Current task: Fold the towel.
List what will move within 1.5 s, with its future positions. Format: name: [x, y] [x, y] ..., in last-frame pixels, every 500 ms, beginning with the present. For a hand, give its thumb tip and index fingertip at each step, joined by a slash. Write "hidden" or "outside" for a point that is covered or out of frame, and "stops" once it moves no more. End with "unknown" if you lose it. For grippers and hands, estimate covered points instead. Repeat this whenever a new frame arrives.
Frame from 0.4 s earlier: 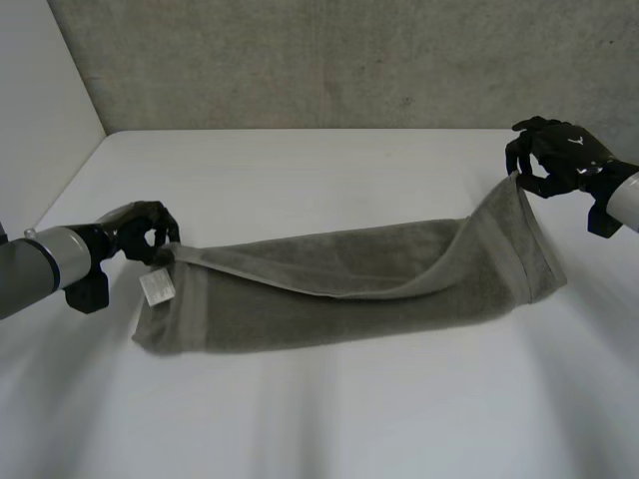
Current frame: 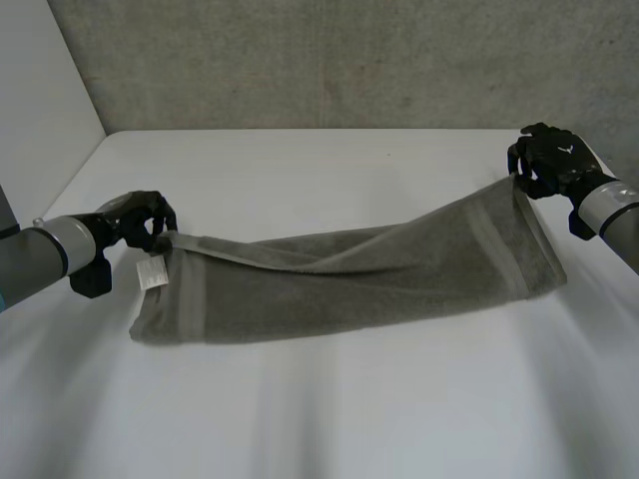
gray towel: [358, 271] [353, 271] [342, 276] [342, 276]
left hand: [167, 242]/[175, 232] [167, 242]/[174, 232] [174, 261]/[184, 209] [180, 276]/[195, 210]
right hand: [516, 181]/[512, 174] [509, 189]/[505, 181] [503, 213]/[494, 146] [531, 237]/[505, 167]

